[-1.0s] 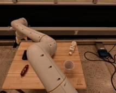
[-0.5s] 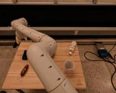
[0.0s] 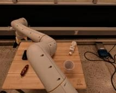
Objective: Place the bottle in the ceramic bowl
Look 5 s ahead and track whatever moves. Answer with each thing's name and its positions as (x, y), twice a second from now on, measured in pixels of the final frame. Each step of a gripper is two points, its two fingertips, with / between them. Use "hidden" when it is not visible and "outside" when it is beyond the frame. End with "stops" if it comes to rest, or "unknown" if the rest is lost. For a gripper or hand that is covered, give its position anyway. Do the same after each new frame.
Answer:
robot's right gripper: (25, 41)/(16, 45) (25, 41)/(16, 45) (25, 41)/(16, 45) (26, 41)/(17, 45) (33, 42)/(24, 45) (42, 44)/(33, 47) (52, 45)/(43, 47) (61, 46)/(52, 47) (66, 50)/(57, 49) (69, 49)/(60, 48) (71, 49)/(62, 48)

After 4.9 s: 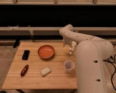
small white bottle: (72, 48) (72, 48) (72, 48) (72, 48) (72, 48) (72, 48) (70, 48) (68, 48) (62, 49) (55, 50) (51, 50)
robot's right gripper: (70, 48)/(62, 48) (71, 49)/(62, 48) (71, 49)/(62, 48) (75, 49)/(67, 47) (75, 49)/(67, 47) (74, 49)/(66, 47) (72, 49)/(67, 49) (67, 49)/(66, 49) (61, 50)/(60, 50) (53, 50)/(52, 50) (50, 50)/(46, 51)

